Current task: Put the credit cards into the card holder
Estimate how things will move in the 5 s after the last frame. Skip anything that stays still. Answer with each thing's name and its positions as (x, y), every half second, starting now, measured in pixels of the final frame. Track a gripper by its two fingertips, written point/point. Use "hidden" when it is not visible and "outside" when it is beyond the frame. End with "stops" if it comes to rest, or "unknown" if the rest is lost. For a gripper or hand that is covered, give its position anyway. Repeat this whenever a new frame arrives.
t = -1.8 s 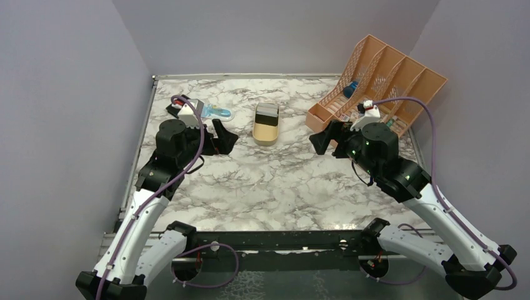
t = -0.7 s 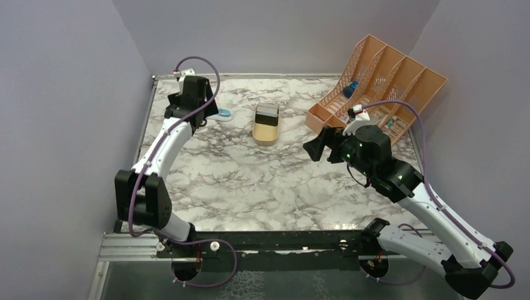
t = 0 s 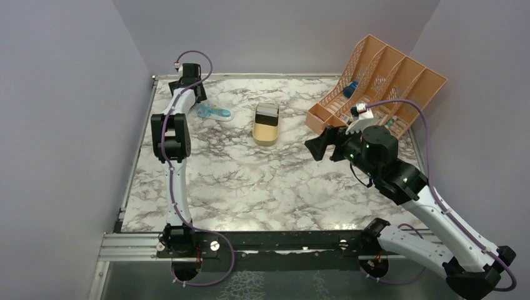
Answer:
black card holder with blue sleeves: hidden (184, 110) (185, 131) (210, 157) (245, 170) (262, 177) stops
robot's left gripper: (178, 104)/(195, 99) (176, 107)/(190, 101) (176, 137)/(189, 128) (207, 160)/(223, 154) (251, 170)/(267, 169) (266, 163)/(281, 167) (261, 166)/(270, 173) (264, 170)/(268, 173) (267, 169)/(267, 169) (261, 165)/(268, 172) (263, 172)/(264, 173)
robot's right gripper: (307, 141)/(330, 137) (305, 142)/(328, 139) (312, 144)/(334, 141) (316, 152)/(338, 148) (318, 155)/(339, 153) (313, 160)/(333, 160) (314, 160)/(335, 159) (316, 160)/(336, 159) (312, 165)/(332, 165) stops

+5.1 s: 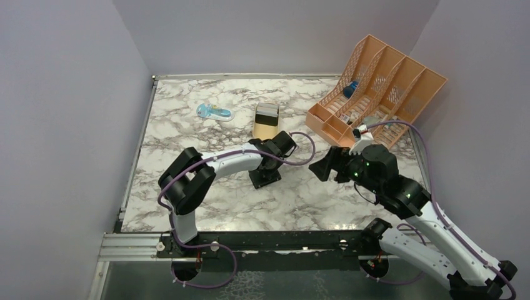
black card holder with blue sleeves: (265, 176) (265, 176) (265, 176) (268, 179) (275, 181) (278, 181) (279, 181) (281, 180) stops
robot's left gripper: (264, 172)/(264, 172) (270, 173)/(270, 173) (248, 157)/(254, 159) (248, 168)/(251, 168) (264, 184)/(266, 185) (270, 176)/(273, 176) (270, 180)/(275, 180) (273, 181)/(280, 181) (274, 179)/(281, 180) (279, 177)/(279, 178) (276, 177)/(276, 177)
robot's right gripper: (311, 165)/(330, 164) (301, 172)/(318, 173) (294, 172)/(308, 174) (287, 177)/(297, 180) (287, 182)/(295, 185) (284, 181)/(292, 182) (285, 181)/(287, 181) stops

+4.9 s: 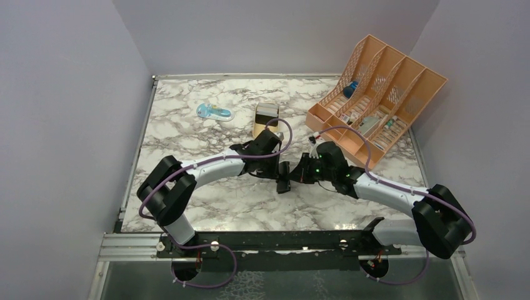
black card holder with blue sleeves: (283, 178) (281, 181) (282, 181) (284, 181) (287, 180) (287, 179) (290, 180) stops
robot's left gripper: (278, 177)/(278, 177) (266, 177)/(266, 177) (274, 175)/(274, 175) (279, 174)/(279, 174) (282, 171)/(282, 171) (279, 170)/(279, 170) (272, 172)/(272, 172) (267, 179)/(267, 179) (271, 178)/(271, 178) stops
robot's right gripper: (288, 177)/(288, 177) (293, 182)/(294, 182) (291, 181)/(301, 181) (283, 181)/(294, 181) (282, 183)/(293, 183) (290, 181)/(296, 181) (299, 182)/(304, 182) (306, 185)/(314, 186) (304, 175)/(313, 175) (287, 176)/(297, 175) (290, 183)/(296, 183)

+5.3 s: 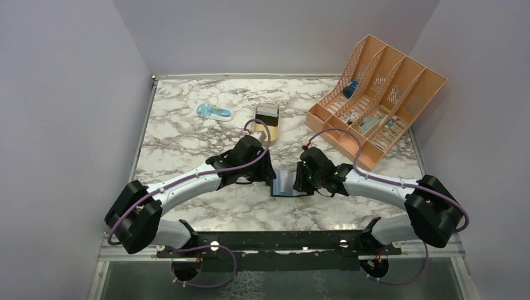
robot's left gripper: (268, 176)/(275, 176) (266, 179)/(276, 179) (275, 181)/(279, 181) (283, 178)/(284, 178) (281, 182)/(281, 182) (280, 182)/(280, 182) (278, 183)/(279, 183) (276, 185)/(277, 184) (277, 183)/(278, 183) (277, 183)/(278, 183) (267, 187)/(277, 184)
robot's right gripper: (294, 187)/(299, 186) (297, 189)/(301, 188) (297, 189)/(301, 188) (296, 188)/(302, 188) (282, 183)/(296, 182) (280, 187)/(293, 186) (283, 186)/(296, 186) (295, 185)/(310, 185) (303, 184)/(315, 183) (285, 177)/(296, 178) (283, 187)/(298, 186)

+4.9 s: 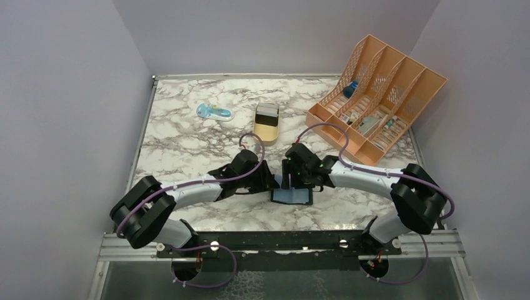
tan oval card tray: (266, 124) (266, 124) (266, 124) (266, 124) (266, 124) (266, 124) (267, 122) (267, 121) (268, 119) (271, 114) (271, 114)
robot's left gripper: (271, 187)/(278, 185) (241, 152)/(253, 149) (244, 131)/(253, 130) (257, 103)/(265, 109) (262, 103)/(266, 115) (267, 107)/(268, 120) (267, 109)/(268, 119) (268, 108)/(268, 116) (268, 108)/(268, 112) (269, 108)/(269, 108) (275, 107)/(275, 107)

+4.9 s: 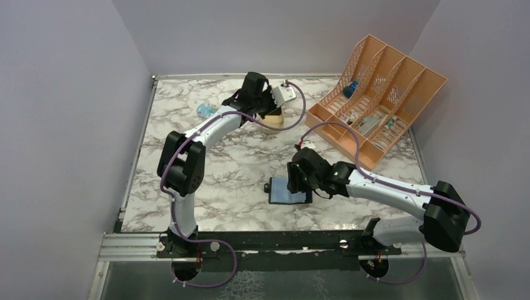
black credit card: (272, 111) (274, 131) (275, 156) (280, 173) (285, 185) (286, 188) (287, 187) (289, 189) stops
robot's left gripper: (274, 106)/(274, 106) (275, 119)/(275, 119) (271, 159)/(271, 159) (278, 169)/(278, 169) (282, 181)/(282, 181) (283, 185)/(283, 185) (285, 183)/(285, 183) (287, 185)/(287, 185) stops
robot's right gripper: (289, 186)/(301, 184) (297, 188)/(304, 187) (302, 190)/(307, 189) (303, 192)/(308, 192) (304, 194)/(309, 193) (305, 195)/(309, 195) (305, 195)/(309, 195) (306, 196)/(309, 196) (305, 195)/(310, 195) (309, 195)/(314, 195) (311, 194)/(316, 194)

